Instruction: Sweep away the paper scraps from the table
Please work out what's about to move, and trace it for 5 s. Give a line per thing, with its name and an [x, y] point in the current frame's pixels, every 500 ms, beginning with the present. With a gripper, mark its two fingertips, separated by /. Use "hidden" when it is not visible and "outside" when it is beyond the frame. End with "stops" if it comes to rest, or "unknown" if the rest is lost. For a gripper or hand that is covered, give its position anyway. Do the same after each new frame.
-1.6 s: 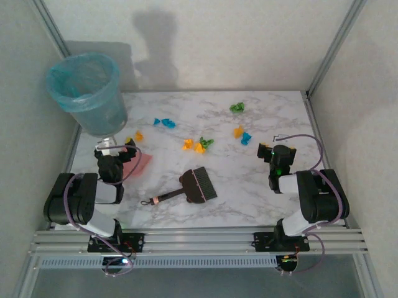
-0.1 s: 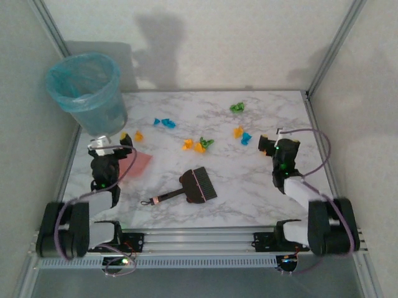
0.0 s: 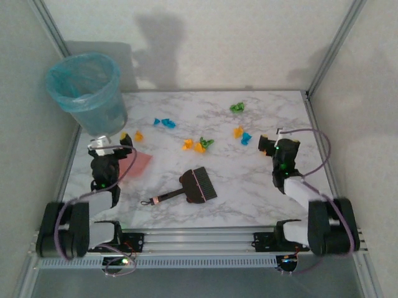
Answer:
dark brown hand brush: [190, 188] [190, 188] [190, 188] [191, 188] [192, 188] [193, 188] [192, 186] [192, 178] [193, 161] [190, 137] [183, 131]
robot's left gripper: [100, 138]/[122, 133] [92, 127]/[106, 115] [163, 143]/[183, 140] [164, 184]/[184, 184] [165, 192]/[185, 195] [176, 195]/[190, 200] [181, 193]/[187, 195] [184, 189]/[188, 191] [187, 176]/[190, 177] [189, 150]/[192, 148] [187, 141]/[188, 138]
robot's right gripper: [267, 136]/[289, 140] [272, 124]/[288, 137] [216, 165]/[230, 166] [224, 167]/[239, 169] [226, 165]/[242, 168] [226, 165]/[242, 168] [226, 165]/[242, 168] [228, 165]/[244, 168] [231, 166]/[248, 169] [230, 168]/[244, 169] [215, 175]/[225, 170]

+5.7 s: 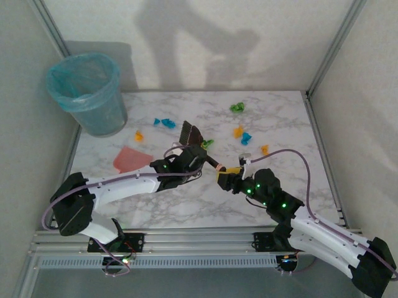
dark brown hand brush: [197, 143] [199, 147] [199, 149] [199, 148] [200, 148] [204, 149] [207, 149] stops
robot's left gripper: [202, 155]/[203, 152] [205, 160]/[206, 157] [205, 159]/[206, 156] [205, 158]/[206, 155] [204, 159]/[206, 153] [207, 162]/[215, 144] [206, 156]/[229, 148] [124, 135]/[145, 120] [100, 167]/[119, 152] [113, 177]/[131, 163] [128, 177]/[146, 165]
robot's right gripper: [217, 173]/[226, 170] [218, 171]/[225, 169] [217, 171]/[225, 169] [217, 170]/[223, 169] [218, 169]/[223, 168] [221, 169]/[226, 169] [225, 169]/[230, 168] stops

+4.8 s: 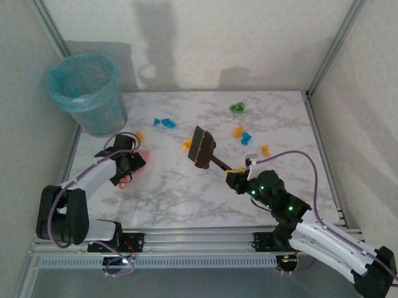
dark brown hand brush: [206, 151] [206, 151] [206, 152] [206, 153] [206, 153] [206, 153] [210, 147] [218, 136] [227, 126] [223, 121] [217, 132]
pink dustpan: [132, 163] [136, 164] [137, 164] [138, 164] [138, 164] [139, 164] [148, 158] [164, 151] [183, 165] [192, 171] [192, 167]
green paper scrap: hidden hidden hidden hidden hidden hidden hidden [206, 143] [206, 143] [206, 144] [205, 151]
robot's left gripper: [120, 177]/[138, 164] [133, 176]/[152, 166] [129, 183]/[146, 175] [133, 180]/[146, 174] [135, 179]/[144, 175] [137, 177]/[141, 175] [147, 165]/[152, 163] [159, 165]/[164, 164] [171, 183]/[176, 184] [178, 187]/[183, 189] [180, 184]/[185, 186]
robot's right gripper: [226, 172]/[231, 170] [227, 172]/[232, 170] [226, 173]/[231, 171] [226, 173]/[231, 171] [226, 173]/[231, 172] [226, 173]/[231, 172] [226, 173]/[231, 171] [230, 167]/[236, 166] [245, 130]/[251, 132] [234, 130]/[239, 131] [229, 138]/[234, 139]

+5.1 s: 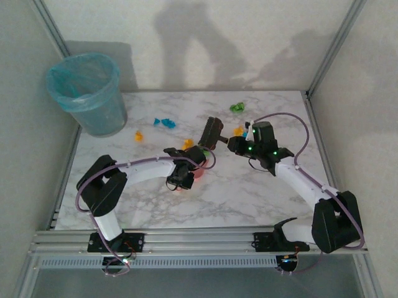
dark brown hand brush: [215, 135] [212, 144] [221, 119] [205, 120] [200, 122] [198, 134] [205, 142] [215, 142] [225, 140] stops
pink dustpan: [192, 166] [190, 165] [190, 165] [185, 160] [182, 165] [180, 162] [177, 161] [175, 151] [173, 135] [168, 117] [160, 93]
green paper scrap: [205, 153] [197, 166] [196, 165] hidden [190, 163] [186, 164] [184, 166] [181, 156] [179, 139] [174, 121] [165, 97]
robot's left gripper: [179, 182]/[184, 184] [179, 180]/[183, 182] [177, 180]/[182, 181] [177, 176]/[183, 176] [174, 182]/[179, 183] [172, 179]/[177, 179] [170, 178]/[175, 178] [167, 178]/[172, 178] [170, 159]/[175, 159] [163, 139]/[169, 138] [159, 115]/[164, 113]
robot's right gripper: [229, 143]/[234, 145] [229, 155]/[234, 156] [232, 130]/[237, 132] [217, 125]/[221, 127] [214, 126]/[219, 128] [212, 137]/[217, 140] [217, 149]/[222, 151] [234, 156]/[239, 158] [241, 153]/[246, 155] [239, 155]/[245, 157] [238, 156]/[243, 158]

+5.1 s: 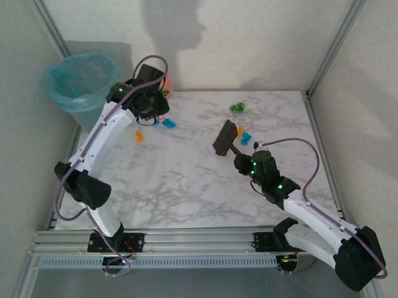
dark brown hand brush: [228, 141] [226, 141] [226, 141] [225, 141] [225, 141] [224, 141] [223, 142] [224, 141] [208, 131] [172, 125] [143, 130]
pink dustpan: [159, 89] [143, 73] [120, 66] [106, 59] [96, 52] [86, 45] [102, 44] [141, 99] [155, 150] [151, 166] [153, 171]
green paper scrap: [164, 92] [146, 78] [121, 70] [104, 63] hidden hidden hidden hidden hidden hidden hidden
robot's left gripper: [157, 111]/[163, 109] [144, 97]/[149, 94] [123, 88]/[127, 84] [115, 78]/[117, 73] [111, 67]/[111, 61] [101, 67]/[99, 62] [107, 61]/[106, 55] [150, 131]/[153, 128] [155, 178]/[160, 177] [153, 187]/[158, 186] [155, 196]/[160, 195]
robot's right gripper: [238, 156]/[243, 158] [237, 156]/[242, 158] [236, 157]/[241, 158] [236, 156]/[241, 158] [235, 157]/[241, 158] [234, 157]/[240, 158] [233, 157]/[239, 158] [234, 156]/[239, 158] [233, 147]/[238, 149] [179, 133]/[185, 134] [151, 136]/[157, 136]

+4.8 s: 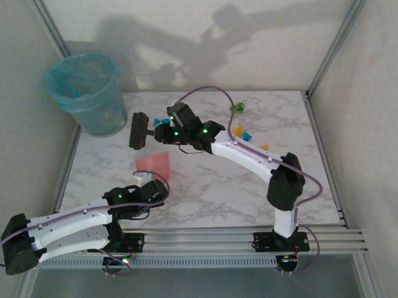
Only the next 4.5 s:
dark brown hand brush: [143, 131] [143, 128] [156, 124] [180, 131] [204, 137] [220, 127] [228, 124] [228, 121] [224, 126] [217, 135]
pink dustpan: [153, 170] [153, 173] [152, 173] [151, 172] [151, 172] [160, 170] [177, 174] [195, 177] [198, 171] [195, 165]
orange paper scrap: hidden [140, 138] hidden hidden [198, 146] [199, 146] [199, 146] [199, 146] [197, 146] [193, 147]
small blue paper scrap: [157, 122] hidden hidden hidden hidden hidden [205, 135] [205, 135] [202, 138] [198, 142]
blue paper scrap: [169, 124] hidden [171, 125] [185, 132] [208, 143] [209, 143] [209, 143] [209, 143] [206, 144] [202, 146]
robot's left gripper: [155, 193]/[160, 192] [154, 197]/[159, 196] [153, 196]/[158, 195] [153, 195]/[158, 194] [152, 195]/[157, 194] [157, 189]/[162, 188] [171, 192]/[176, 192] [187, 193]/[192, 194] [188, 186]/[193, 188] [186, 180]/[190, 181]
robot's right gripper: [157, 134]/[163, 135] [152, 131]/[157, 133] [169, 120]/[174, 122] [198, 130]/[202, 133] [222, 144]/[226, 148] [241, 133]/[245, 137] [240, 136]/[246, 137] [236, 126]/[242, 128] [229, 130]/[235, 131] [229, 144]/[234, 146]

